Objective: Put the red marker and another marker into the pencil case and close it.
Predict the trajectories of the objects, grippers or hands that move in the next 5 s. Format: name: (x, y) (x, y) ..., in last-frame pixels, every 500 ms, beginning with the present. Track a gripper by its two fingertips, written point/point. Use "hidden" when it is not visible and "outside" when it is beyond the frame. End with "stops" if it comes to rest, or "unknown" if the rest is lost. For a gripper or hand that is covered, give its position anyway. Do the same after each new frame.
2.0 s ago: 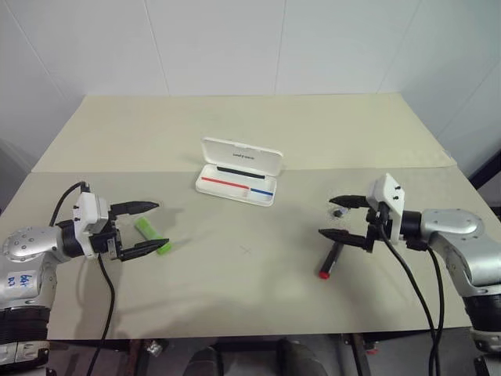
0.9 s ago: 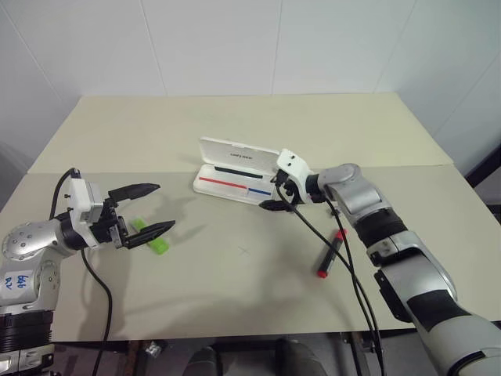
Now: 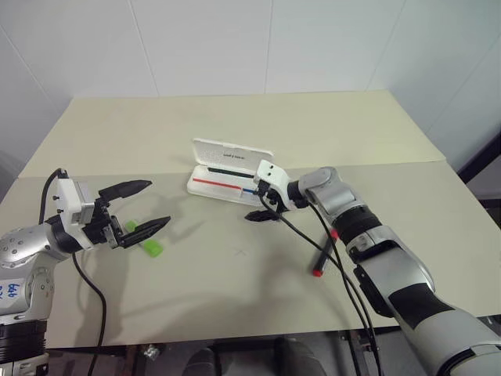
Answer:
white pencil case: (233, 172) (233, 173) (243, 178) (241, 213) (247, 230) (257, 230) stops
left gripper: (152, 183)/(171, 218) (154, 183)/(172, 217) (168, 180)/(184, 215) (181, 192)/(193, 228) (185, 214)/(190, 253) (180, 226)/(182, 268) (184, 223)/(186, 265) (187, 220)/(190, 262) (193, 219)/(196, 259) (196, 219)/(199, 259) (194, 222)/(198, 263)
right gripper: (253, 193)/(244, 218) (253, 199)/(250, 206) (263, 207)/(260, 213) (267, 238)/(265, 244) (276, 254)/(275, 259) (284, 255)/(283, 259) (283, 251)/(285, 266) (284, 240)/(290, 277) (301, 232)/(308, 271) (333, 242)/(350, 280) (326, 248)/(340, 275)

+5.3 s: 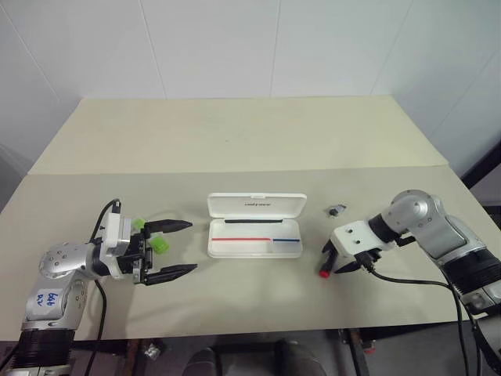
black marker with red cap: (333, 252) (336, 239) (337, 222) (295, 221) (253, 220) stops
left gripper: (193, 224)/(197, 266) (194, 222)/(198, 263) (193, 219)/(198, 259) (195, 219)/(200, 260) (197, 220)/(202, 261) (196, 219)/(202, 259) (197, 217)/(203, 258) (199, 216)/(204, 256) (200, 215)/(206, 255) (188, 204)/(201, 237) (174, 193)/(196, 216)
right gripper: (322, 251)/(334, 273) (323, 238)/(327, 249) (322, 219)/(323, 226) (279, 219)/(280, 225) (236, 218)/(238, 224) (237, 208)/(238, 235) (251, 209)/(252, 246) (273, 219)/(276, 255) (295, 228)/(299, 265) (314, 219)/(315, 254) (329, 207)/(326, 241)

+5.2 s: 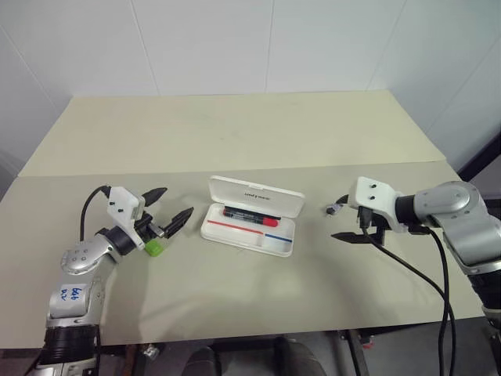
green highlighter: (144, 237) (145, 237) (146, 237) (146, 237) hidden hidden (171, 139) (229, 189) (243, 222) (240, 231) (239, 234)
left gripper: (168, 188)/(193, 208) (149, 202)/(180, 209) (138, 225)/(169, 223) (134, 239)/(161, 232) (143, 230)/(155, 226) (145, 213)/(157, 209) (173, 127)/(186, 134) (238, 180)/(243, 199) (252, 217)/(251, 232) (250, 225)/(248, 240) (250, 221)/(249, 240)
right gripper: (335, 202)/(330, 236) (329, 190)/(325, 225) (321, 181)/(319, 218) (316, 177)/(315, 214) (315, 181)/(314, 217) (315, 183)/(313, 220) (323, 189)/(321, 226) (324, 188)/(319, 226) (329, 192)/(323, 230) stops

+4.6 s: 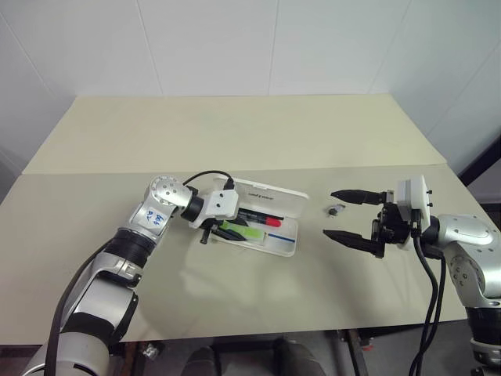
white pencil case: (254, 215) (254, 215) (254, 215) (256, 210) (256, 210) (256, 210) (256, 210) (255, 210) (251, 210) (246, 209) (243, 209)
black marker with red cap: (253, 216) (253, 216) (252, 217) (254, 211) (254, 211) (254, 211) (254, 211) (252, 211) (249, 211) (244, 211) (242, 211)
green highlighter: (239, 231) (239, 234) (240, 234) (239, 227) (238, 227) (238, 227) (238, 227) (237, 228) (233, 228) (229, 228) (226, 228)
small grey correction tape: (333, 209) (333, 209) (333, 209) (333, 209) (333, 209) (333, 209) (333, 209) (333, 209) (330, 208) (325, 206) (322, 205)
left gripper: (248, 226)/(247, 240) (250, 219)/(250, 240) (254, 212)/(246, 243) (245, 203)/(241, 233) (238, 205)/(236, 240) (222, 194)/(223, 227) (192, 185)/(198, 216) (179, 182)/(189, 210) (182, 187)/(193, 215) (183, 196)/(194, 225) (180, 202)/(191, 232)
right gripper: (330, 194)/(323, 231) (331, 193)/(323, 230) (333, 193)/(324, 229) (333, 192)/(324, 229) (333, 192)/(324, 229) (333, 191)/(324, 228) (336, 196)/(327, 231) (341, 197)/(329, 226) (337, 195)/(328, 221) (327, 193)/(326, 221) (321, 196)/(321, 221)

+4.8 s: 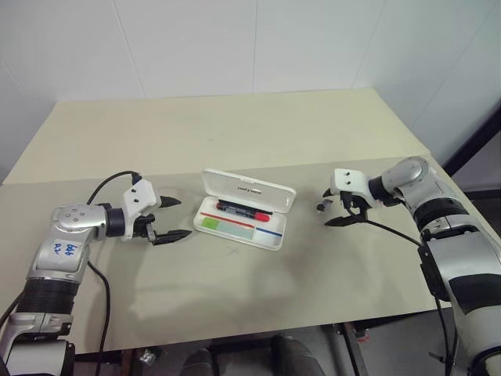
white pencil case: (245, 209) (240, 209) (240, 209) (241, 209) (242, 209) (251, 209) (253, 209) (259, 212) (271, 223) stops
black marker with red cap: (243, 211) (240, 211) (239, 211) (240, 211) (240, 211) (248, 211) (250, 211) (256, 214) (267, 224) stops
green highlighter: (228, 228) (224, 228) (223, 228) (224, 228) (225, 228) (232, 228) (234, 228) (241, 231) (256, 244) stops
small grey correction tape: (324, 206) (320, 205) (314, 205) (319, 195) (324, 196) (321, 208) (311, 207) (310, 207) (318, 218) (317, 234) (301, 240)
left gripper: (182, 202)/(192, 232) (178, 203)/(190, 232) (178, 202)/(190, 231) (179, 193)/(191, 223) (171, 177)/(186, 205) (173, 166)/(190, 191) (194, 169)/(212, 191) (206, 175)/(222, 197) (220, 190)/(227, 216) (212, 200)/(216, 229) (198, 204)/(199, 237)
right gripper: (323, 196)/(324, 224) (318, 196)/(318, 217) (313, 200)/(312, 210) (319, 192)/(317, 198) (324, 193)/(322, 200) (321, 205)/(320, 213) (311, 204)/(309, 213) (311, 203)/(309, 213) (319, 214)/(318, 225) (317, 230)/(316, 240) (302, 235)/(300, 244)

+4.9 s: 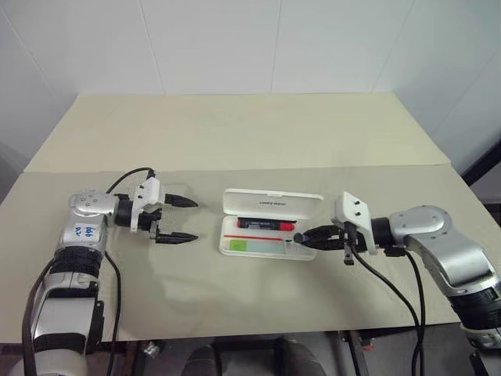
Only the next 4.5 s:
white pencil case: (271, 225) (270, 224) (268, 224) (266, 224) (266, 224) (266, 224) (266, 231) (265, 236) stops
left gripper: (198, 205)/(199, 237) (200, 201)/(200, 236) (204, 188)/(206, 222) (208, 175)/(211, 202) (218, 164)/(218, 174) (235, 170)/(234, 173) (249, 198)/(248, 201) (253, 223)/(252, 227) (259, 236)/(256, 238) (256, 208)/(255, 216)
right gripper: (302, 233)/(301, 243) (299, 239)/(298, 250) (305, 218)/(303, 247) (317, 206)/(314, 242) (331, 194)/(325, 230) (347, 195)/(341, 230) (356, 201)/(351, 235) (355, 203)/(353, 239) (348, 203)/(347, 240) (344, 200)/(345, 235)

